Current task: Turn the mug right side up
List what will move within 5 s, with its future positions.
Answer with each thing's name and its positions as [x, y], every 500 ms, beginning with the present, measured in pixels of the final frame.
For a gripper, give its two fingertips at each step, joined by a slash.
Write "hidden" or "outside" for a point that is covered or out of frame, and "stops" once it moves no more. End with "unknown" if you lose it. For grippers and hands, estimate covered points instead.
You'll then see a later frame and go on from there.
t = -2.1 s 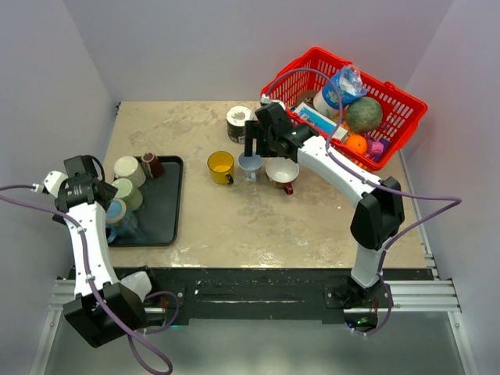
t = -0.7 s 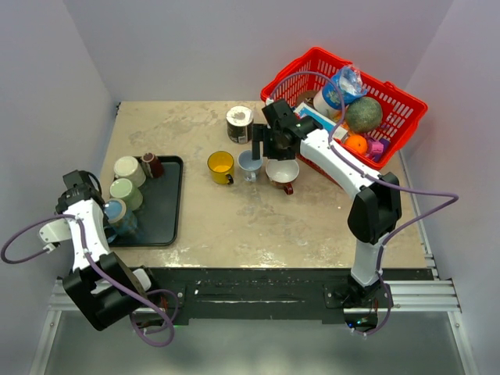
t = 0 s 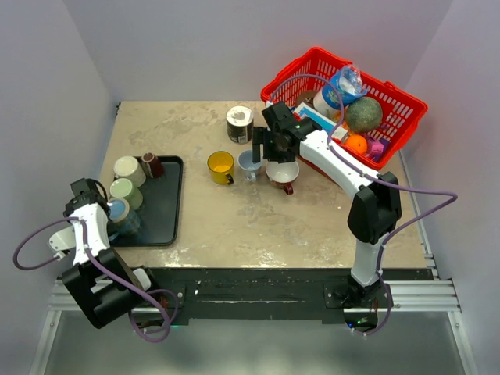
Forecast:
blue patterned mug with yellow interior: [123, 217] [127, 217] [134, 214] [147, 205] [157, 196] [170, 174] [200, 160] [231, 168] [245, 177] [254, 187] [253, 189]
robot's left gripper: [106, 236]/[100, 228] [107, 231]/[103, 226] [117, 226]/[114, 221] [133, 204]/[132, 198] [142, 199]/[143, 193] [152, 163]/[155, 159] [187, 147]/[191, 146] [226, 157]/[231, 158] [244, 167]/[248, 170] [256, 177]/[261, 181] [256, 179]/[261, 183]
robot's right gripper: [255, 161]/[278, 161] [255, 162]/[278, 162] [256, 162]/[278, 162] [255, 162]/[278, 162] [255, 158]/[278, 158] [244, 148]/[267, 149] [231, 136]/[254, 138] [243, 132]/[267, 136] [249, 145]/[272, 154] [251, 163]/[270, 172] [257, 173]/[267, 178]

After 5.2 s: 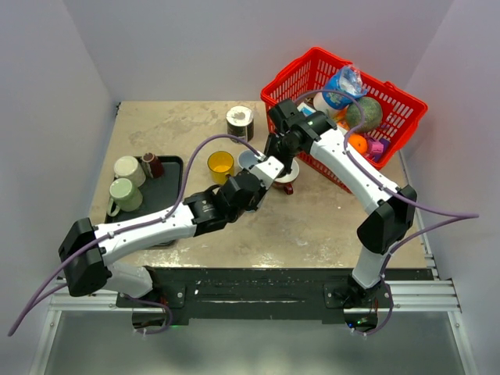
blue patterned mug with yellow interior: [253, 190] [251, 192] [249, 194] [248, 193] [248, 193] [252, 193] [252, 187] [217, 195] [209, 193] [198, 185] [195, 176]
robot's left gripper: [257, 181]/[262, 185] [255, 183]/[260, 187] [250, 183]/[255, 187] [250, 181]/[255, 185] [250, 182]/[255, 186] [241, 174]/[261, 187] [219, 155]/[247, 168] [193, 109]/[227, 114] [197, 119]/[229, 121] [195, 119]/[225, 120] [165, 135]/[193, 125]
robot's right gripper: [259, 176]/[265, 178] [255, 178]/[261, 181] [248, 169]/[260, 177] [252, 170]/[263, 177] [250, 175]/[255, 178] [254, 178]/[258, 181] [255, 176]/[259, 177] [217, 195]/[221, 193] [205, 194]/[209, 191] [192, 188]/[196, 186] [186, 178]/[189, 176]

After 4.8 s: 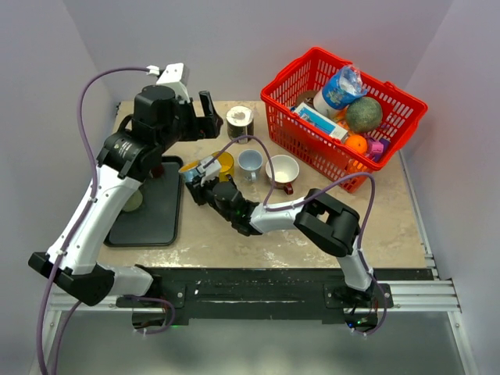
blue patterned mug with yellow interior: [195, 177] [196, 175] [197, 175] [197, 177] [197, 176] [194, 178] [188, 183] [198, 188] [198, 182] [197, 178] [196, 178]
robot's left gripper: [191, 121]/[221, 120] [157, 155]/[183, 143] [172, 181]/[192, 169] [171, 181]/[192, 166] [182, 180]/[190, 174] [185, 179]/[186, 179] [174, 181]/[175, 180] [183, 182]/[184, 182] [180, 173]/[181, 173] [171, 169]/[191, 163] [124, 169]/[149, 157]
robot's right gripper: [187, 182]/[191, 180] [189, 180]/[192, 178] [188, 182]/[192, 179] [190, 185]/[193, 182] [190, 185]/[193, 182] [187, 190]/[195, 183] [189, 185]/[213, 170] [233, 163]/[262, 161] [250, 163]/[279, 161] [249, 161]/[277, 158] [233, 159]/[260, 151]

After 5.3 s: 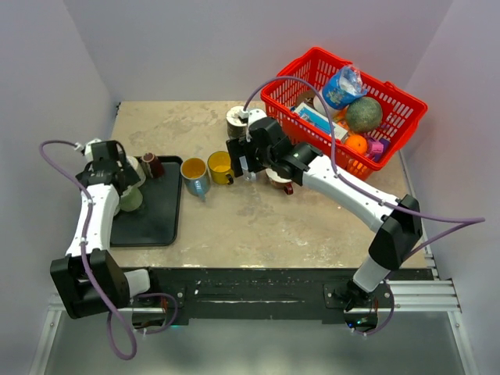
light green mug: [126, 195] [129, 196] [132, 196] [136, 195] [136, 195] [137, 195] [141, 195] [141, 195] [143, 194] [145, 193] [140, 193]
robot's left gripper: [103, 196]/[128, 181] [104, 202]/[128, 186] [115, 202]/[136, 184] [116, 203]/[136, 184] [92, 218]/[109, 196] [101, 220]/[118, 199] [110, 217]/[125, 198] [128, 204]/[149, 192] [133, 205]/[150, 196] [141, 205]/[151, 200] [143, 206]/[146, 204]
robot's right gripper: [233, 166]/[259, 156] [231, 167]/[257, 157] [231, 168]/[256, 158] [231, 168]/[257, 158] [237, 172]/[263, 162] [243, 175]/[269, 165] [244, 177]/[270, 167] stops

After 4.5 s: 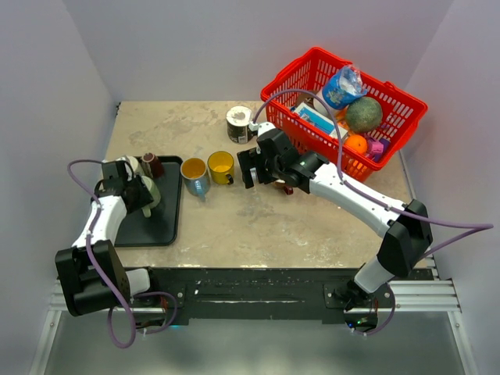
light green mug: [145, 193] [140, 193] [141, 197] [147, 174] [164, 140] [187, 111] [199, 100] [201, 101] [203, 107] [218, 114] [288, 137]
robot's left gripper: [141, 205]/[151, 200] [143, 206]/[146, 204] [143, 209]/[146, 207] [146, 188]/[149, 186] [170, 159]/[172, 157] [197, 129]/[198, 128] [203, 122]/[204, 122] [206, 122]/[206, 122] [209, 121]/[209, 122] [209, 134]/[219, 133] [185, 146]/[206, 145]
robot's right gripper: [245, 179]/[270, 169] [245, 178]/[270, 169] [244, 178]/[270, 170] [241, 178]/[267, 170] [224, 168]/[245, 156] [197, 150]/[212, 140] [208, 121]/[218, 115] [209, 133]/[212, 127] [212, 127]/[212, 127] [225, 137]/[226, 137] [294, 158]/[297, 158]

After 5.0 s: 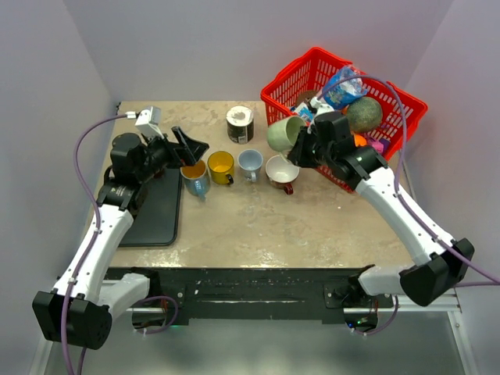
light green mug: [286, 134] [319, 182] [319, 190] [313, 184] stops
robot's left gripper: [186, 146]/[207, 145] [164, 150]/[189, 142] [156, 158]/[181, 147] [146, 159]/[172, 147] [138, 169]/[165, 157] [104, 183]/[125, 165] [98, 197]/[113, 177] [110, 200]/[117, 189] [107, 186]/[119, 175] [117, 175]/[130, 170] [129, 181]/[138, 178]
robot's right gripper: [290, 155]/[293, 156] [324, 200]/[327, 200] [318, 204]/[321, 205] [307, 196]/[324, 198] [297, 176]/[324, 179] [291, 166]/[317, 168] [290, 165]/[316, 167] [292, 168]/[318, 171] [290, 169]/[315, 172] [290, 171]/[315, 172] [295, 168]/[320, 170]

